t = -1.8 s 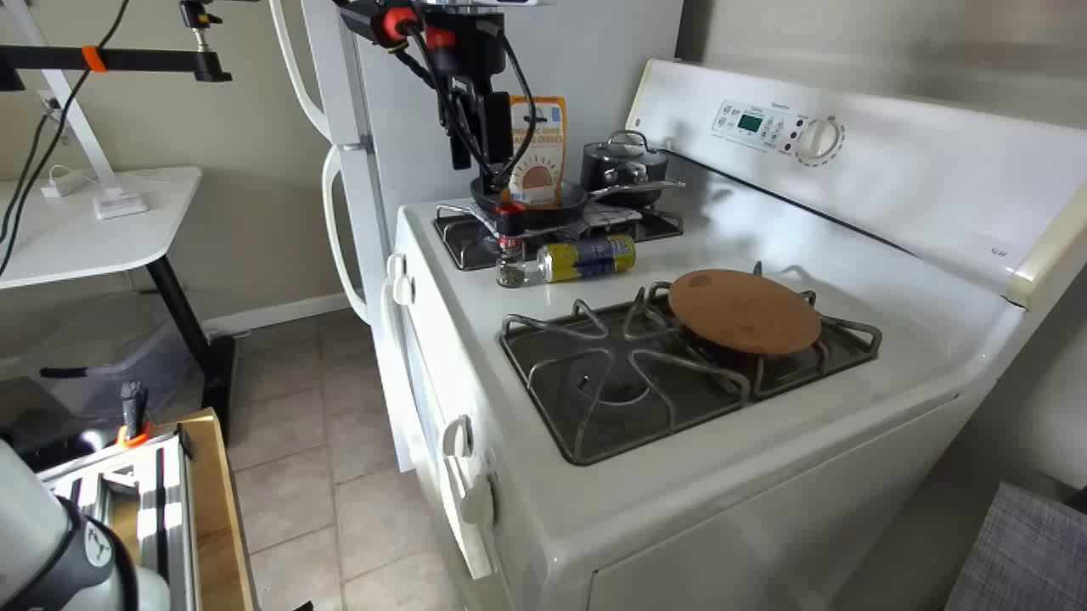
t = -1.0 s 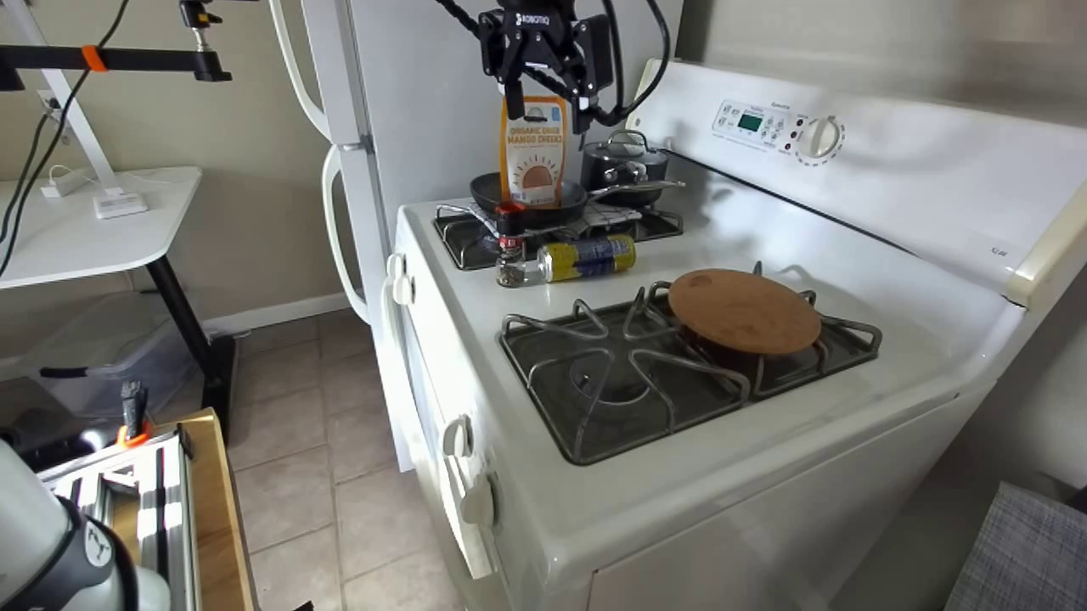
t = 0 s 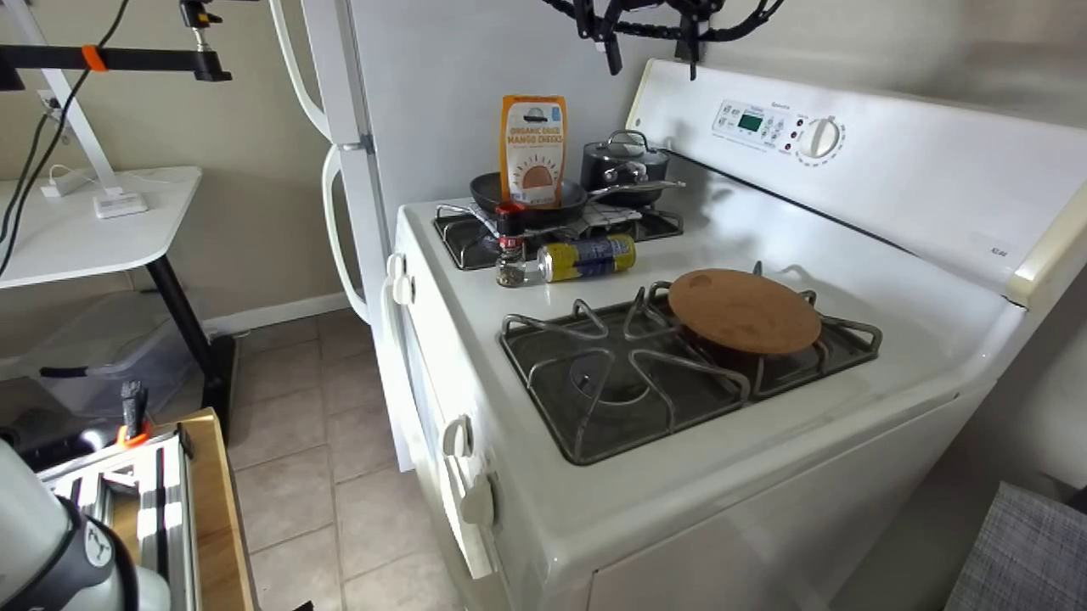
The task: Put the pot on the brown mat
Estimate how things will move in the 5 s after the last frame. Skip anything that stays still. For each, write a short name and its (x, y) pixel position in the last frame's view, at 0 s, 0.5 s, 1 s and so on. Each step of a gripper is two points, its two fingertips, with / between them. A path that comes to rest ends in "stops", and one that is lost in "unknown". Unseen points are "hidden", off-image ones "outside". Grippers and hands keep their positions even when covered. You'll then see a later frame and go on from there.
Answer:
gripper: (696, 60)/(621, 74) (701, 95)/(632, 100) (716, 99)/(650, 105) (679, 147)/(622, 148) (660, 162)/(611, 162) (657, 171)/(611, 170) (650, 183)/(613, 181) (647, 189)/(613, 187) (635, 192)/(621, 191) (630, 191)/(627, 191) (634, 173)/(631, 173)

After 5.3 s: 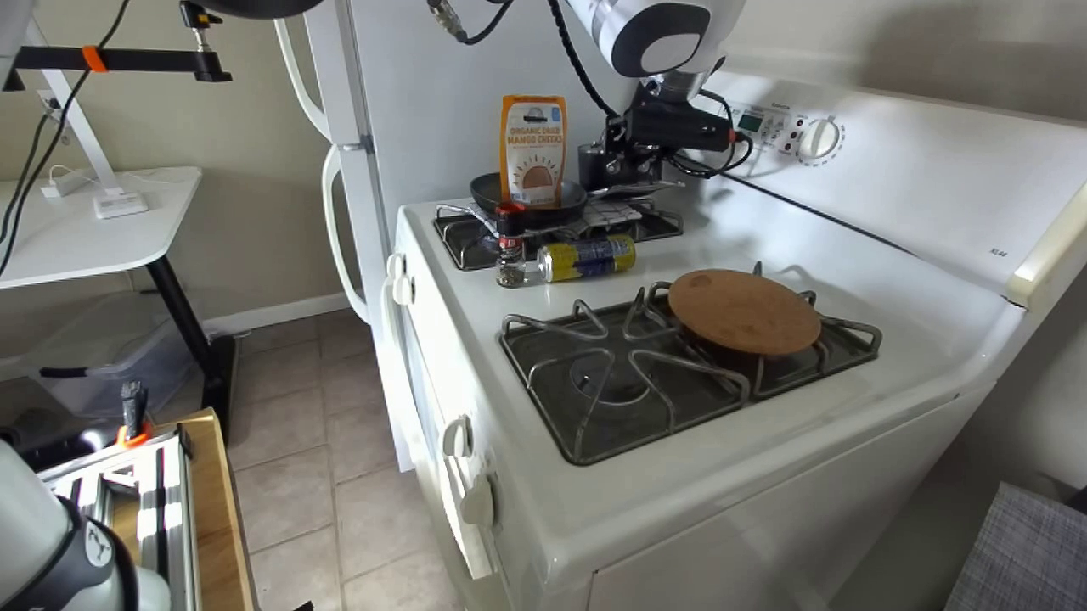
black pot with glass lid: (620, 170) (616, 165) (622, 156) (615, 148) (617, 143) (619, 138) (630, 134) (645, 144) (666, 160) (706, 183) (729, 218)
gripper: (632, 169)/(629, 169) (627, 173)/(624, 172) (630, 166)/(627, 166) (625, 159)/(622, 159) (616, 148)/(614, 148) (623, 144)/(620, 143) (629, 140)/(626, 140) (634, 152)/(631, 151) (647, 166)/(644, 165) (657, 185)/(653, 184) (657, 214)/(654, 212)

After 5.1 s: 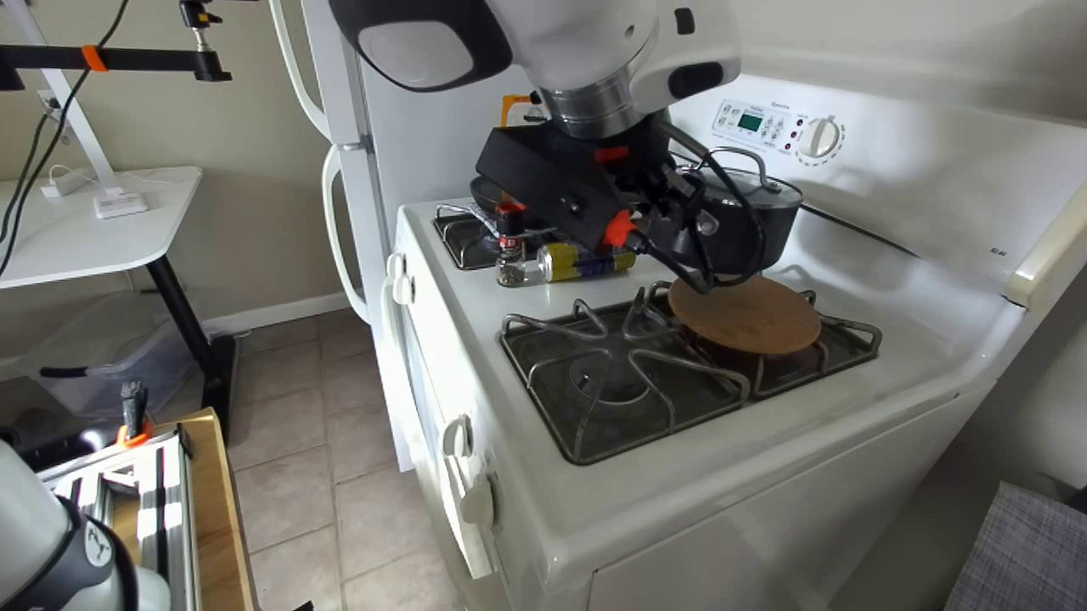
black pot with glass lid: (732, 222) (718, 259) (719, 262) (731, 269) (749, 277) stops
gripper: (656, 217)/(652, 215) (644, 253)/(641, 250) (645, 260)/(642, 257) (655, 264)/(651, 262) (664, 271)/(661, 269) (663, 270)/(659, 268) (674, 270)/(670, 268) (675, 281)/(672, 279) (675, 279)/(672, 277) (672, 277)/(669, 275) (695, 274)/(666, 255)

